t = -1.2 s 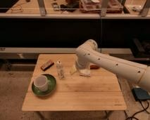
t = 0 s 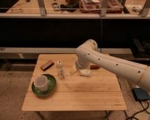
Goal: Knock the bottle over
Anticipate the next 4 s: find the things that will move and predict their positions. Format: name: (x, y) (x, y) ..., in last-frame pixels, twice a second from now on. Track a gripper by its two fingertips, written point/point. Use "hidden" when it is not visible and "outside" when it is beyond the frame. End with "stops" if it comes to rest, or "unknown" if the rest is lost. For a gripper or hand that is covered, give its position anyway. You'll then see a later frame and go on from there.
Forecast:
robot's right gripper: (86, 69)/(71, 74) (86, 69)/(71, 74) (82, 68)/(72, 71) (78, 63)/(76, 63) (75, 56)/(75, 56) (67, 54)/(67, 54) (58, 56)/(57, 56) (53, 61)/(53, 61) (58, 65)/(57, 65)

